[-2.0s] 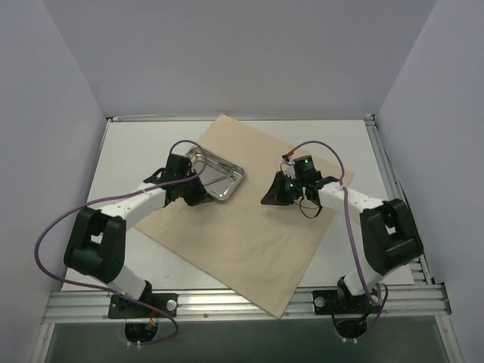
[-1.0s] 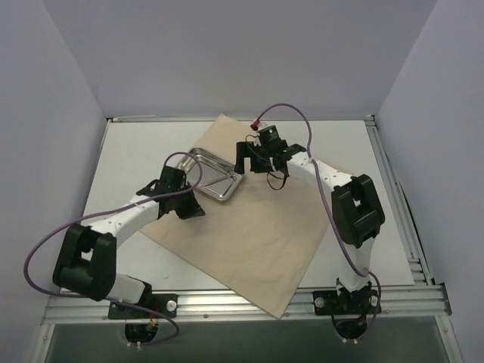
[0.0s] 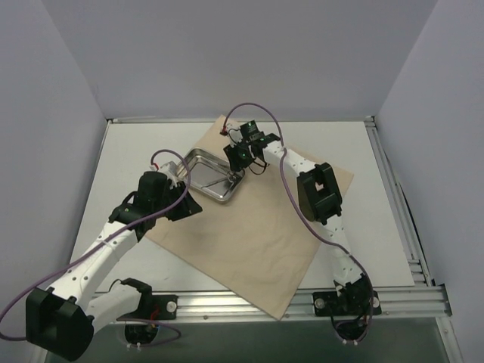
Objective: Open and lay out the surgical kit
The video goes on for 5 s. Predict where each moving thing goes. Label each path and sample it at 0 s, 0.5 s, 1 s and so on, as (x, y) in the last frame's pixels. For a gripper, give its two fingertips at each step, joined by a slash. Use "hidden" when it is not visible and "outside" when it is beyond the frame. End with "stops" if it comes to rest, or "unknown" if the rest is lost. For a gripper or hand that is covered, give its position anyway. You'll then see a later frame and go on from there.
steel instrument tray: (211, 174) (209, 171) (210, 170) (228, 163) (267, 160) (300, 178) (299, 185) (304, 180) stops
steel surgical scissors: (221, 179) (220, 178) (221, 178) (235, 173) (271, 172) (302, 187) (298, 189) (302, 186) stops
steel tweezers: (216, 166) (216, 163) (218, 163) (238, 158) (280, 158) (314, 179) (312, 183) (316, 181) stops
left gripper: (203, 209)/(200, 212) (203, 210)/(201, 212) (203, 210)/(201, 213) (203, 210)/(201, 212) (205, 209)/(203, 212) (207, 210)/(205, 212) (208, 210)/(206, 213) (209, 210)/(206, 213) (211, 209)/(204, 213) (215, 208)/(201, 213) (216, 199)/(197, 205)
right gripper: (234, 172)/(242, 169) (234, 169)/(239, 168) (235, 170)/(238, 169) (252, 169)/(255, 169) (290, 174)/(293, 175) (320, 194)/(322, 195) (318, 201)/(320, 201) (321, 198)/(324, 199) (312, 188)/(321, 189) (301, 175)/(315, 178) (299, 178)/(314, 180)

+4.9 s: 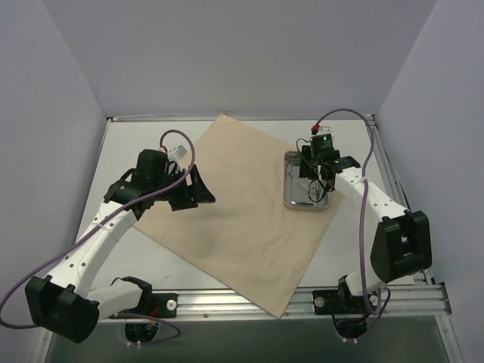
left gripper: (216, 200)/(197, 206) (217, 194)/(196, 199) (216, 194)/(194, 198) (214, 194)/(193, 198) (215, 193)/(194, 197) (222, 191)/(203, 195) (227, 190)/(209, 194) stops
right gripper: (299, 177)/(314, 179) (298, 181)/(313, 182) (292, 183)/(306, 184) (293, 181)/(301, 182) (295, 177)/(301, 177) (300, 166)/(308, 167) (302, 162)/(312, 164) (302, 177)/(312, 178) (302, 191)/(313, 191) (301, 194)/(309, 193) (302, 194)/(309, 193)

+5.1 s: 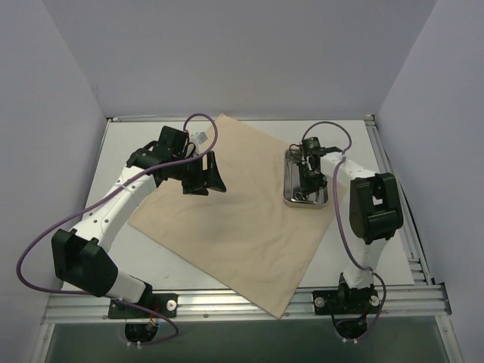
steel surgical scissors: (298, 185) (298, 185) (298, 185) (298, 185) (300, 185) (304, 185) (309, 178) (305, 171) (283, 177) (276, 180) (273, 181)
left gripper: (226, 191)/(208, 194) (227, 190)/(209, 194) (228, 190)/(209, 194) (227, 190)/(209, 194) (227, 191)/(209, 194) (228, 191)/(209, 194) (231, 190)/(213, 193) (248, 188)/(232, 189) (268, 191)/(252, 190) (275, 191)/(260, 191) (275, 193)/(265, 192)
right gripper: (303, 194)/(310, 193) (303, 186)/(312, 186) (296, 180)/(307, 181) (296, 174)/(304, 175) (298, 173)/(302, 173) (304, 169)/(307, 169) (308, 161)/(311, 161) (306, 152)/(309, 153) (283, 156)/(286, 157) (277, 159)/(280, 160) (274, 160)/(277, 161)

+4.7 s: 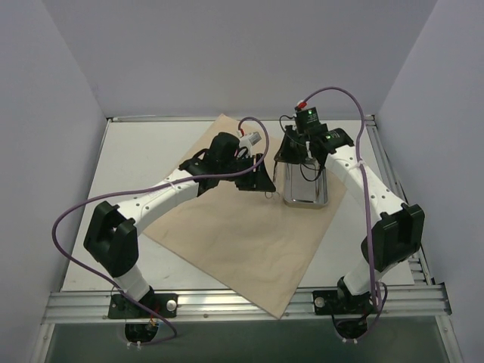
steel surgical scissors: (274, 181) (273, 182) (269, 188) (263, 212) (271, 242) (279, 262) (281, 270) (282, 272) stops
left gripper: (276, 191)/(262, 191) (274, 193)/(268, 194) (269, 200)/(266, 201) (261, 224)/(259, 225) (266, 253)/(264, 254) (273, 272)/(270, 273) (275, 280)/(273, 281) (277, 282)/(275, 283) (279, 282)/(271, 281) (278, 280)/(266, 277) (270, 252)/(257, 251)
right gripper: (275, 160)/(278, 161) (274, 160)/(277, 162) (273, 160)/(282, 163) (296, 153)/(312, 159) (316, 149)/(332, 156) (317, 154)/(332, 161) (317, 157)/(332, 165) stops

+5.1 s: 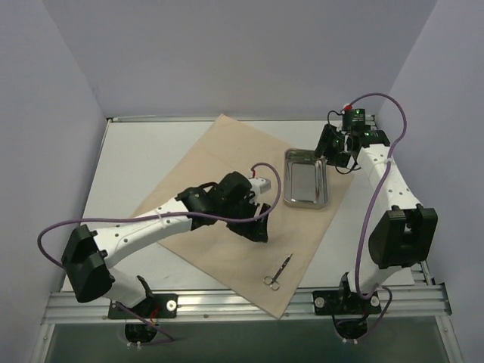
steel tweezers: (318, 179) (318, 179) (318, 179) (318, 179) (318, 179) (317, 182) (304, 173) (267, 194) (245, 210) (243, 217) (243, 221)
left gripper: (267, 242)/(254, 241) (229, 194)/(212, 189) (219, 192)/(199, 188) (215, 191)/(194, 188) (216, 191)/(194, 188) (215, 192)/(194, 189) (222, 190)/(204, 190) (228, 193)/(210, 194) (231, 199)/(213, 199) (232, 207)/(217, 207) (233, 213)/(226, 214)
right gripper: (315, 157)/(327, 165) (300, 164)/(315, 169) (296, 172)/(312, 176) (303, 176)/(317, 179) (309, 185)/(318, 187) (315, 187)/(318, 187) (302, 177)/(305, 177) (265, 196)/(268, 197) (244, 212)/(246, 214) (241, 219)/(244, 221) (240, 222)/(242, 224)

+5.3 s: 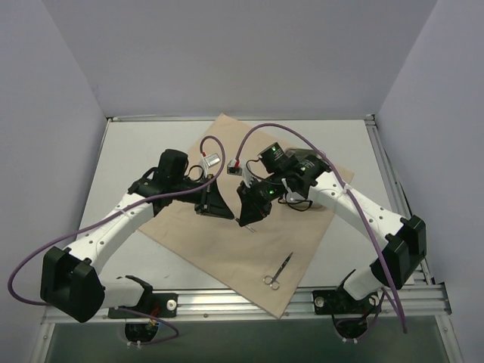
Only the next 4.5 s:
steel tweezers: (242, 223) (228, 197) (224, 169) (224, 162) (225, 164) (233, 161) (237, 161) (238, 164) (236, 164) (240, 186)
left gripper: (234, 217)/(232, 219) (226, 196)/(225, 197) (221, 169)/(220, 171) (223, 162)/(222, 165) (233, 171)/(223, 166) (235, 176)/(222, 172) (237, 176)/(224, 175) (240, 173)/(226, 175) (237, 172)/(229, 173) (238, 194)/(235, 196)
right gripper: (239, 224)/(241, 226) (239, 199)/(252, 201) (235, 160)/(247, 171) (225, 155)/(233, 170) (223, 157)/(227, 163) (229, 152)/(232, 156) (233, 153)/(236, 155) (234, 157)/(237, 160) (232, 156)/(241, 161) (277, 144)/(294, 157)

